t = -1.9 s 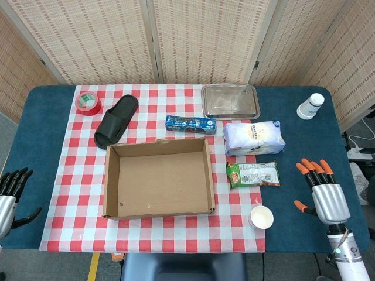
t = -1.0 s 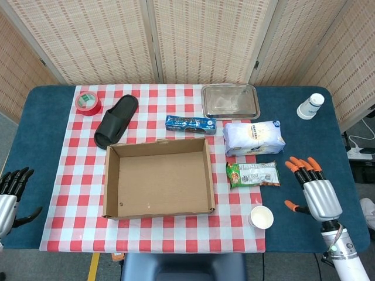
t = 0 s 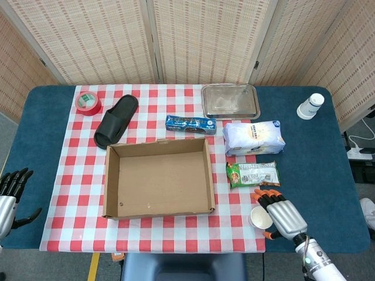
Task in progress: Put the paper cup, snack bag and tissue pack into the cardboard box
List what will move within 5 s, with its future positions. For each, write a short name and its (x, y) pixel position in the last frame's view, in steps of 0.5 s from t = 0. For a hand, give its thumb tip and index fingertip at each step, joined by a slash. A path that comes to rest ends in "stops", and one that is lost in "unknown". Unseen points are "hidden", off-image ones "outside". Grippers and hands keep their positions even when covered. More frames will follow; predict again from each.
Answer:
white paper cup: (261, 218) (261, 218) (261, 218) (262, 213) (250, 194) (212, 173) (189, 175) (189, 182) (181, 189) stops
right robot hand: (264, 234)/(251, 195) (259, 232)/(249, 200) (256, 230)/(249, 205) (255, 223)/(252, 204) (243, 204)/(238, 184) (208, 183)/(199, 163) (194, 184)/(180, 161) (225, 181)/(209, 147) (252, 186)/(237, 148) (262, 193)/(253, 157) (261, 193)/(250, 159)

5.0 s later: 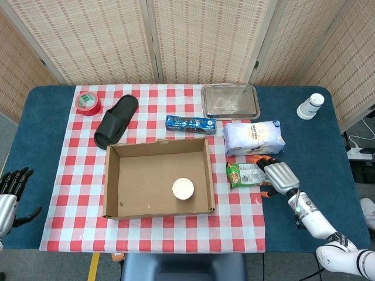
white paper cup: (183, 189) (183, 189) (183, 189) (183, 189) (183, 189) (183, 189) (183, 189) (183, 189) (183, 189) (190, 190) (193, 189)
green snack bag: (253, 174) (253, 174) (253, 174) (253, 175) (253, 177) (254, 175) (238, 161) (204, 156) (173, 179) (144, 200) (137, 203)
right robot hand: (261, 193)/(250, 159) (259, 191)/(248, 159) (256, 189)/(246, 160) (253, 188)/(244, 163) (253, 185)/(249, 168) (252, 181)/(251, 165) (239, 168)/(237, 151) (209, 162)/(203, 146) (176, 180)/(163, 157) (184, 174)/(165, 137) (231, 153)/(217, 113)

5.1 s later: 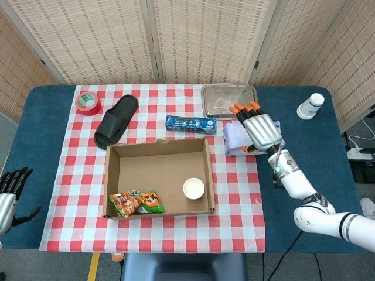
pale blue tissue pack: (254, 138) (254, 138) (254, 138) (253, 139) (248, 134) (239, 121) (207, 135) (177, 155) (167, 168) (167, 173) (168, 174)
left robot hand: (40, 207)/(32, 170) (40, 207)/(31, 170) (39, 207)/(30, 169) (39, 206)/(30, 169) (39, 206)/(30, 169) (39, 207)/(30, 170) (40, 207)/(31, 170) (37, 207)/(28, 169) stops
right robot hand: (241, 148)/(230, 108) (254, 149)/(245, 110) (254, 150)/(247, 114) (253, 151)/(248, 119) (250, 147)/(244, 119) (242, 135)/(237, 105) (218, 149)/(206, 117) (193, 167)/(177, 135) (182, 178)/(161, 143) (179, 180)/(155, 142) (209, 162)/(189, 123)

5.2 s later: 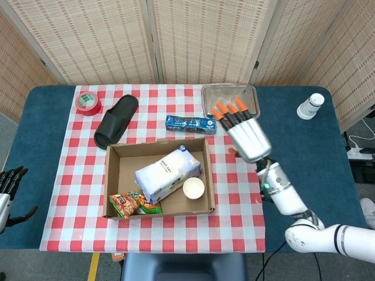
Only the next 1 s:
right robot hand: (229, 150)/(212, 111) (313, 171)/(312, 129) (330, 200)/(332, 159)

